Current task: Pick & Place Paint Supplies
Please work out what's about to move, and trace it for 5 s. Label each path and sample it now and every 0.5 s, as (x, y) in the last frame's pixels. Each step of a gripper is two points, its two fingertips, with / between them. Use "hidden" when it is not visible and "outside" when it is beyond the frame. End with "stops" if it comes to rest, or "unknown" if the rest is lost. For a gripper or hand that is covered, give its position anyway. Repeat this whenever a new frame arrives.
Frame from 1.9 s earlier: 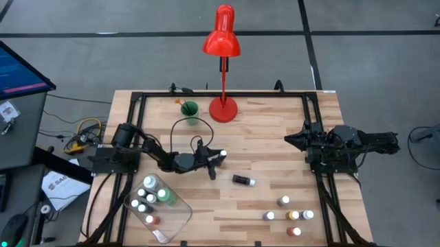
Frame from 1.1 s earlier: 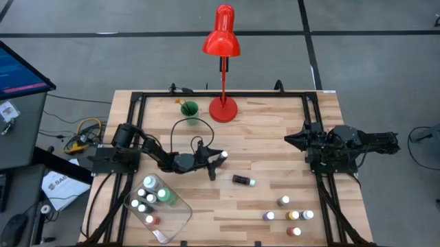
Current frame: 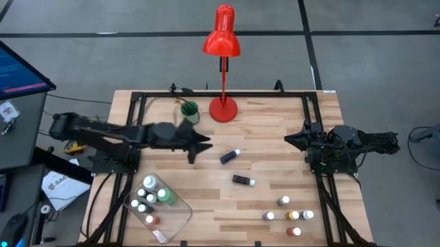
dark blue paint bottle: (230, 156) (230, 156) (230, 156) (230, 156) (230, 156) (230, 156) (231, 155) (231, 154) (250, 159) (269, 165) (287, 171)
robot's left gripper: (211, 139)/(213, 145) (187, 126)/(187, 126) (170, 120)/(170, 120) (159, 118)/(159, 118) (157, 119)/(157, 119) (159, 120)/(159, 120) (159, 121)/(159, 121) (160, 122)/(160, 122) stops
robot's right gripper: (285, 139)/(285, 138) (285, 137)/(285, 136) (301, 120)/(300, 118) (284, 109)/(284, 108) (251, 138)/(254, 130) (238, 154)/(237, 142) (237, 158)/(233, 147) (239, 155)/(238, 150) (254, 150)/(255, 146) (274, 160)/(277, 157) (290, 178)/(293, 174)

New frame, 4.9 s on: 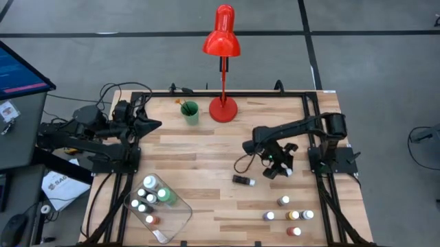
dark blue paint bottle: (285, 169) (297, 176) (299, 178) (297, 178) (296, 178) (296, 178) hidden hidden hidden hidden hidden
robot's right gripper: (287, 175)/(291, 171) (301, 182)/(304, 178) (304, 182)/(308, 178) (293, 182)/(299, 174) (274, 168)/(282, 161) (289, 172)/(298, 165) (291, 177)/(301, 170) (294, 181)/(303, 174) (296, 182)/(300, 178) (283, 178)/(287, 175) (244, 168)/(247, 163)

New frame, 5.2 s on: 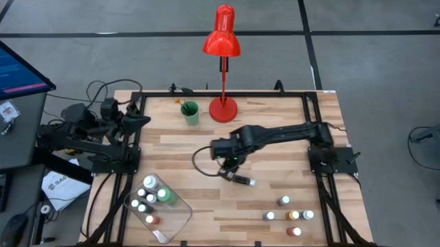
dark brown paint bottle: (243, 180) (243, 180) (243, 180) hidden hidden hidden hidden hidden hidden (264, 193) (268, 185)
robot's left gripper: (151, 119)/(151, 119) (145, 117)/(145, 117) (153, 118)/(153, 118) (160, 118)/(160, 118) stops
robot's right gripper: (231, 166)/(234, 162) (211, 177)/(213, 172) (219, 180)/(222, 176) (217, 182)/(221, 174) (221, 179)/(225, 168) (248, 188)/(251, 176) (252, 187)/(255, 177) (249, 188)/(251, 178) (252, 188)/(253, 183) (247, 198)/(251, 194) (275, 194)/(279, 190)

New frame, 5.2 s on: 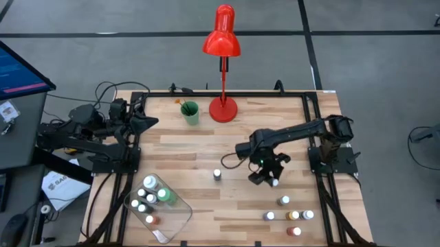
dark brown paint bottle: (271, 180) (271, 181) (272, 181) (272, 186) (272, 187) (272, 187) hidden hidden hidden hidden (294, 176)
robot's left gripper: (159, 120)/(159, 120) (159, 120)/(159, 120) (158, 120)/(158, 120) (158, 120)/(158, 120) (159, 120)/(159, 120) (171, 123)/(170, 126) stops
robot's right gripper: (272, 187)/(276, 183) (276, 185)/(280, 182) (274, 187)/(278, 182) (269, 186)/(275, 179) (263, 180)/(269, 173) (269, 186)/(275, 178) (271, 190)/(276, 181) (275, 194)/(280, 185) (279, 195)/(285, 186) (279, 192)/(281, 188) (288, 189)/(291, 185)

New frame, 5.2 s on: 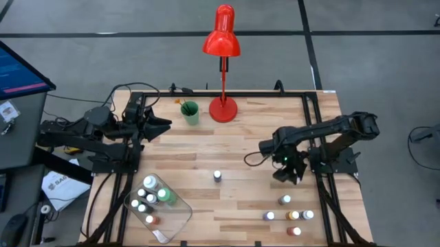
dark brown paint bottle: (294, 176) (300, 177) (301, 180) (299, 182) (297, 186) stops
robot's right gripper: (295, 184)/(299, 181) (306, 183)/(310, 180) (306, 187)/(310, 184) (304, 188)/(308, 184) (302, 188)/(308, 183) (287, 184)/(292, 178) (298, 184)/(305, 178) (303, 192)/(310, 185) (305, 194)/(312, 187) (306, 192)/(310, 188) (308, 195)/(309, 193)

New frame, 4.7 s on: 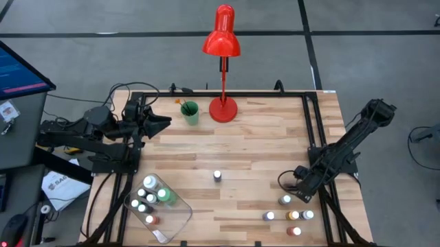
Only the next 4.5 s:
dark brown paint bottle: (296, 189) (295, 185) (295, 186) (292, 186) (288, 183) (291, 185) (290, 184) (286, 182) (275, 169) (248, 146)
robot's right gripper: (308, 194)/(308, 193) (307, 196)/(309, 192) (302, 188)/(305, 178) (300, 189)/(303, 179) (301, 195)/(312, 192) (292, 181)/(304, 184) (290, 176)/(301, 181) (284, 175)/(290, 178) (276, 161)/(280, 163) (238, 141)/(242, 138)

